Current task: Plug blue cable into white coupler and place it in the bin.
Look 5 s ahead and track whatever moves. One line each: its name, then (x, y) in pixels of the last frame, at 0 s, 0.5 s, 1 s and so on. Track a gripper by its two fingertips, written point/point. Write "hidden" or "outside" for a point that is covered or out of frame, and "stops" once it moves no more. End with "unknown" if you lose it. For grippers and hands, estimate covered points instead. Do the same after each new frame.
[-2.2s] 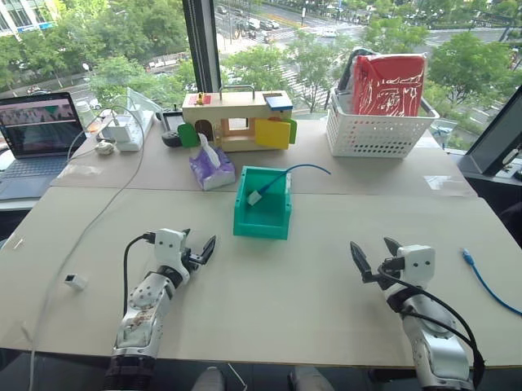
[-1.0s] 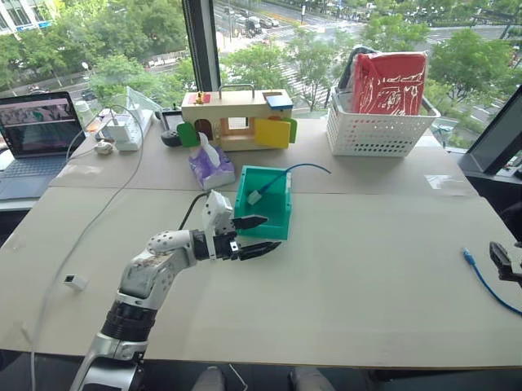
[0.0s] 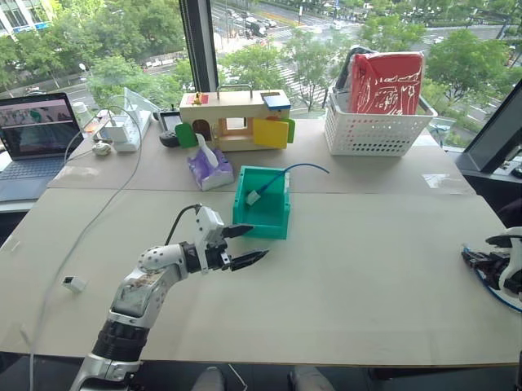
blue network cable: (496, 296) (413, 267) (321, 267) (311, 270) (311, 270) (335, 255) (376, 230) (383, 226) (381, 226) stops
left gripper: (254, 226)/(269, 250) (246, 229)/(257, 255) (246, 240)/(253, 270) (255, 258)/(259, 289) (271, 271)/(273, 299) (293, 262)/(295, 273) (329, 242)/(332, 249) (335, 241)/(338, 248) (332, 241)/(335, 249) stops
right gripper: (462, 253)/(465, 248) (374, 251)/(376, 245) (280, 284)/(279, 263) (282, 294)/(283, 255) (314, 291)/(323, 253) (338, 300)/(353, 269) (357, 285)/(369, 271) (343, 242)/(345, 242) (340, 227)/(343, 233) (338, 232)/(340, 237) (336, 236)/(338, 240)

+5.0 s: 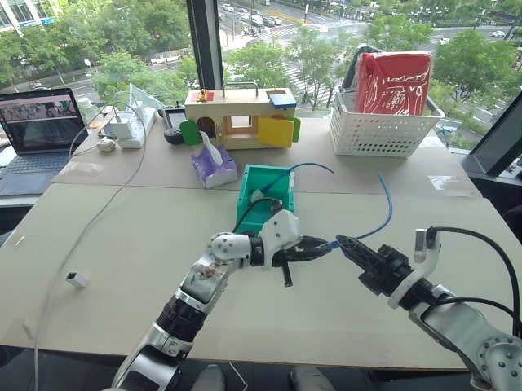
blue network cable: (378, 225) (380, 205) (360, 175) (299, 151) (258, 142) (263, 138) (277, 138) (290, 138) (330, 145) (371, 162) (382, 171)
white coupler: (75, 282) (75, 282) (75, 282) (75, 282) (75, 282) (77, 280) (81, 274) (155, 246) (242, 239) (281, 253) (291, 265)
left gripper: (329, 242)/(332, 249) (298, 217)/(306, 241) (211, 194)/(232, 222) (80, 221)/(118, 231) (32, 278)/(77, 277) (51, 282)/(87, 280) (75, 269)/(94, 269) (160, 240)/(168, 245) (247, 236)/(253, 245) (287, 250)/(291, 260) (298, 263)/(301, 274)
right gripper: (336, 236)/(338, 240) (338, 218)/(340, 222) (319, 195)/(321, 199) (274, 195)/(276, 196) (253, 215)/(254, 212) (255, 211)/(257, 208) (264, 208)/(266, 205) (273, 204)/(274, 201) (301, 203)/(303, 200) (332, 210)/(334, 207) (341, 217)/(342, 214)

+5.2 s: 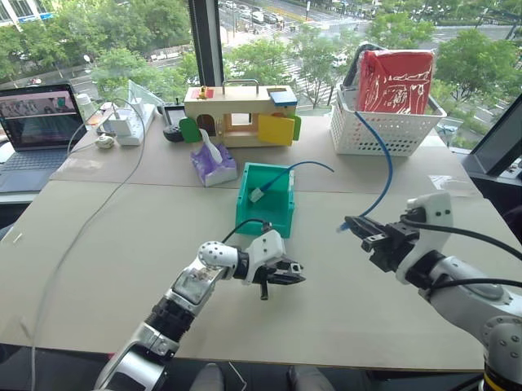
blue network cable: (386, 174) (390, 169) (383, 177) (372, 194) (368, 207) (364, 232) (360, 245) (355, 231) (334, 242) stops
white coupler: (295, 270) (288, 276) stops
left gripper: (303, 268)/(306, 279) (291, 262)/(297, 291) (288, 264)/(293, 291) (289, 268)/(292, 287) (290, 272)/(292, 285) stops
right gripper: (344, 220)/(346, 217) (347, 214)/(349, 210) (341, 220)/(342, 216) (331, 232)/(332, 229) (323, 243)/(325, 240) (320, 258)/(321, 254) (317, 266)/(319, 263) (312, 255)/(314, 251) (295, 265)/(297, 261) stops

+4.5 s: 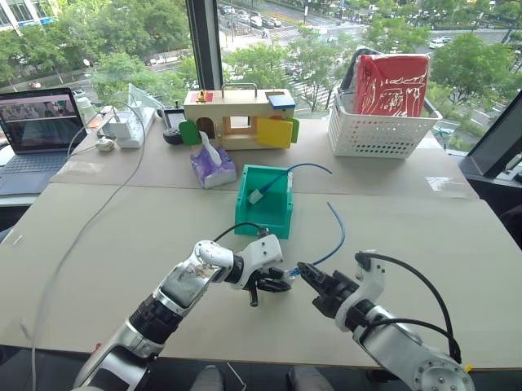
blue network cable: (336, 245) (337, 245) (338, 245) (340, 244) (343, 244) (332, 240) (327, 240) (319, 241) (326, 239) (362, 221) (403, 138)
white coupler: (287, 278) (288, 278) (288, 278) (290, 278) (291, 279) (291, 279) (289, 279) (284, 280) (290, 279) (313, 263) (341, 194)
left gripper: (289, 274)/(291, 288) (288, 274)/(290, 288) (288, 274)/(290, 288) (289, 274)/(291, 288) (291, 275)/(292, 288) (291, 275)/(292, 288) (289, 276)/(290, 290) (284, 277)/(285, 291) (286, 276)/(289, 293) (272, 264)/(284, 294) (235, 232)/(253, 253)
right gripper: (297, 266)/(299, 262) (299, 266)/(300, 262) (300, 266)/(302, 262) (301, 267)/(303, 263) (303, 269)/(304, 265) (297, 267)/(299, 264) (294, 268)/(295, 265) (289, 270)/(290, 266) (296, 268)/(297, 264) (326, 248)/(328, 244) (358, 176)/(360, 172)

